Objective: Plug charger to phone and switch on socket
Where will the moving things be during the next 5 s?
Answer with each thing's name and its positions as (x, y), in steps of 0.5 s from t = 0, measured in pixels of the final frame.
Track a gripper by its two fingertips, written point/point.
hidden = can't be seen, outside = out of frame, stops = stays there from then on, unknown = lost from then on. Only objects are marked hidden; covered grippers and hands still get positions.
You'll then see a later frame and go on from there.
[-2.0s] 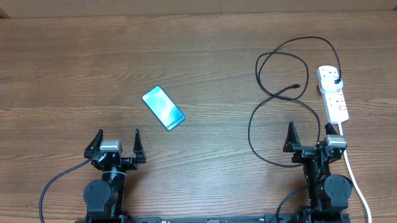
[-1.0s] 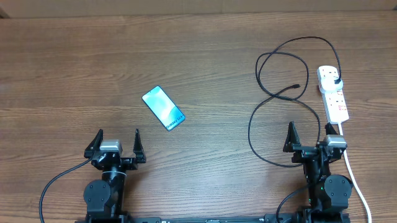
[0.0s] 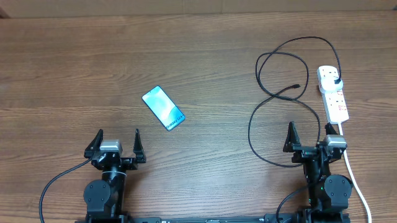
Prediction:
robot's left gripper: (103, 131)/(137, 131) (103, 131)/(137, 131) (101, 133)/(136, 132) (90, 119)/(128, 119) (90, 103)/(129, 104) (110, 99)/(145, 99) (117, 100)/(147, 91) (125, 92)/(157, 79) (136, 79)/(166, 64) (139, 82)/(167, 68) (138, 84)/(165, 67)

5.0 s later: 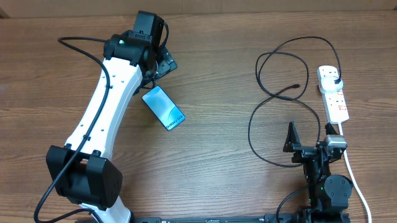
robot's left gripper: (138, 84)/(165, 67) (143, 94)/(167, 78) (144, 105)/(165, 85) (147, 116)/(167, 96) (153, 114)/(172, 95) (154, 116)/(174, 97) (156, 120)/(174, 100) (156, 118)/(172, 101) (157, 116)/(172, 103) (155, 118)/(171, 107) (154, 110)/(171, 99)

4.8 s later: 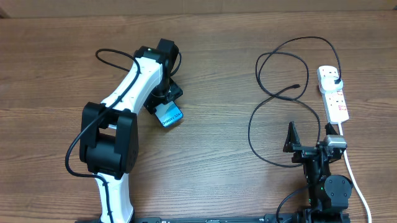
blue-screen smartphone: (163, 105) (164, 106) (165, 106) (166, 106) (169, 104) (171, 103) (179, 103) (194, 103) (197, 102) (198, 98) (198, 97)
robot's left gripper: (154, 111)/(172, 100) (155, 111)/(173, 101) (156, 114)/(175, 104) (158, 115)/(177, 105) (156, 112)/(176, 101) (159, 114)/(178, 103) (173, 110)/(192, 99) (187, 110)/(205, 96) (190, 109)/(207, 95) (192, 104)/(208, 90) (192, 103)/(208, 90)
robot's right gripper: (292, 123)/(327, 124) (292, 123)/(327, 124) (292, 123)/(327, 124) (292, 123)/(327, 124) (293, 123)/(327, 124) (292, 123)/(327, 124) (292, 123)/(327, 124) (288, 124)/(322, 122) (268, 135)/(286, 125) (268, 139)/(280, 129) (268, 124)/(284, 125)

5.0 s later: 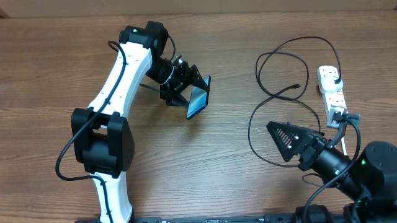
blue-screen smartphone: (198, 97) (199, 97) (199, 94) (199, 92) (199, 92) (198, 91) (214, 89) (228, 87) (215, 88) (204, 92) (194, 100)
robot's left gripper: (192, 103)/(208, 90) (192, 102)/(208, 88) (193, 99)/(209, 86) (193, 98)/(209, 84) (193, 99)/(209, 84) (191, 98)/(207, 83) (167, 98)/(188, 78) (105, 100)/(139, 86) (123, 128)/(147, 112) (161, 115)/(170, 95) (176, 111)/(181, 94)
robot's right gripper: (268, 124)/(284, 125) (258, 104)/(276, 107) (208, 110)/(228, 116) (192, 101)/(210, 109) (189, 96)/(201, 101) (196, 99)/(198, 100) (209, 99)/(210, 99) (232, 98)/(232, 98) (219, 94)/(219, 94) (203, 101)/(203, 101) (198, 103)/(198, 103)

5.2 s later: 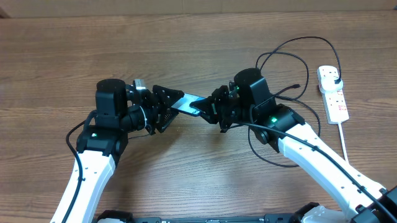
blue-screen smartphone: (189, 104) (187, 103) (175, 107) (173, 107) (170, 116) (185, 110) (192, 109) (192, 110) (191, 101) (191, 88) (192, 83)
black charger cable: (290, 97) (290, 97) (290, 97) (290, 97) (290, 97) (290, 97) (290, 97) (290, 98) (290, 97) (287, 105) (280, 110)
robot's left gripper: (177, 111)/(182, 94) (175, 107)/(176, 93) (175, 104)/(175, 95) (175, 100)/(175, 99) (166, 112)/(166, 111) (191, 105)/(191, 104) (199, 106)/(199, 106) (199, 106)/(199, 106) (199, 97)/(200, 96) (201, 81)/(201, 81) (202, 79)/(202, 79)
robot's right gripper: (192, 108)/(192, 108) (190, 107)/(190, 107) (178, 110)/(178, 110) (178, 108)/(179, 112) (203, 93)/(217, 107) (275, 70)/(289, 84) (280, 83)/(287, 91) (285, 89)/(285, 90) (280, 72)/(280, 72) (262, 112)/(262, 112) (216, 145)/(216, 145)

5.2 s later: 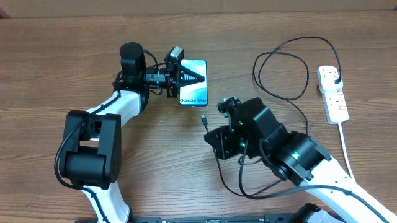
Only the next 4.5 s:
blue-screen smartphone: (193, 83) (195, 81) (196, 79) (199, 81) (199, 81) (199, 81) (199, 79) (199, 77) (199, 77) (200, 80)
robot's left gripper: (204, 80)/(204, 80) (205, 78)/(205, 77) (205, 75)/(205, 75) (209, 78)/(209, 77) (209, 78)/(209, 78) (209, 78)/(209, 78) (209, 76)/(209, 76) (209, 73)/(209, 72) (211, 77)/(211, 77) (211, 77)/(211, 77)
robot's right gripper: (206, 136)/(206, 136) (201, 127)/(201, 127) (202, 127)/(202, 127) (203, 126)/(203, 126) (204, 125)/(204, 125) (204, 125)/(205, 125) (205, 124)/(205, 124) (201, 120)/(202, 120) (199, 114)/(205, 112) (200, 118)/(206, 116)

